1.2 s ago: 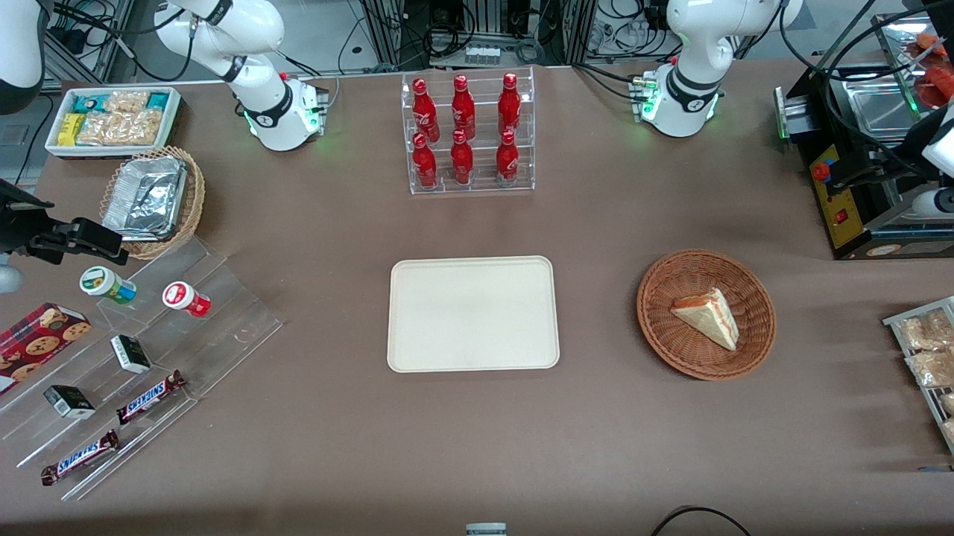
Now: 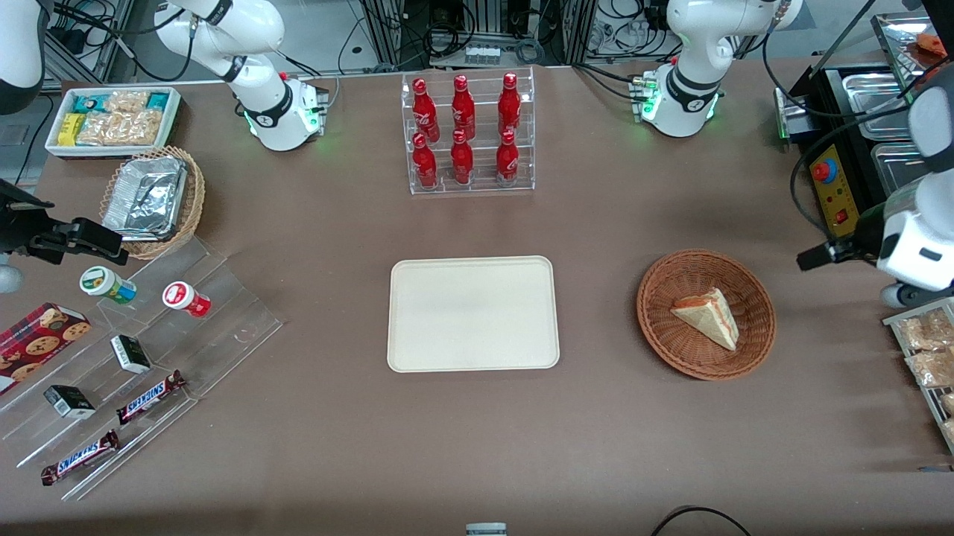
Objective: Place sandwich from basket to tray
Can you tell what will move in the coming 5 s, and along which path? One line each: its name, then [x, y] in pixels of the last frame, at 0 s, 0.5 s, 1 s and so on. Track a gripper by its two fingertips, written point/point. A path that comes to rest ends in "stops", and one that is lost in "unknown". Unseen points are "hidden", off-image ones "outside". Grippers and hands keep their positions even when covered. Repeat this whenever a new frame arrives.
triangular sandwich: [710, 317] [710, 317] [710, 317] [710, 317] [710, 317] [710, 318] [701, 318] [666, 314] [620, 312] [538, 316] [503, 312]
gripper: [802, 264]/[854, 247] [776, 303]/[814, 276] [733, 318]/[765, 290] [719, 317]/[746, 287] [711, 320]/[736, 291] [702, 325]/[726, 296] [703, 325]/[715, 309] [698, 315]/[703, 308] [617, 303]/[623, 299] [527, 300]/[534, 297] [475, 296]/[483, 295]

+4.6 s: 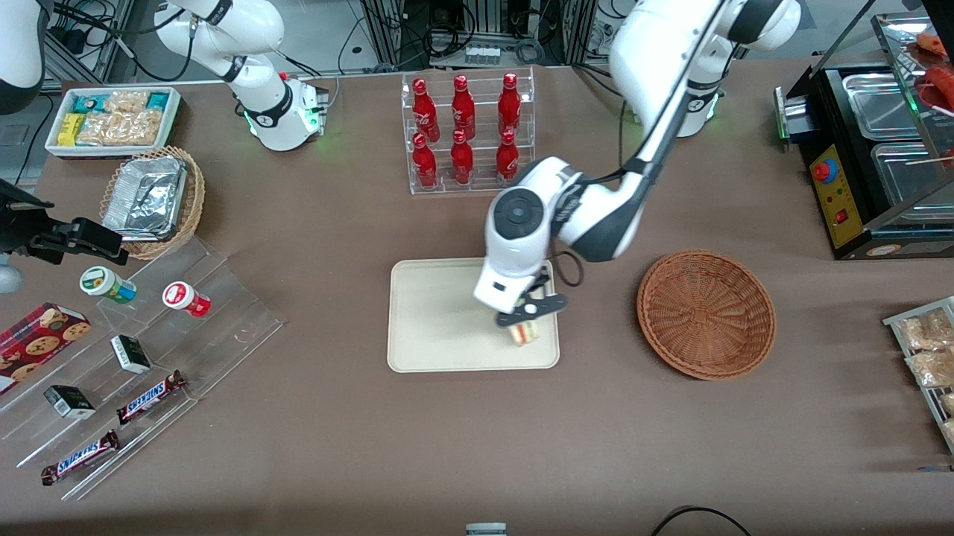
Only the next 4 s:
triangular sandwich: [520, 317] [498, 311] [476, 305] stops
gripper: [510, 299]/[517, 297] [471, 295]/[478, 294] [469, 293]/[477, 292] [450, 297]/[486, 296] [503, 295]/[550, 281] [628, 279]/[677, 255] [737, 249]/[792, 230] [817, 210]/[877, 197] [829, 190]/[889, 183]

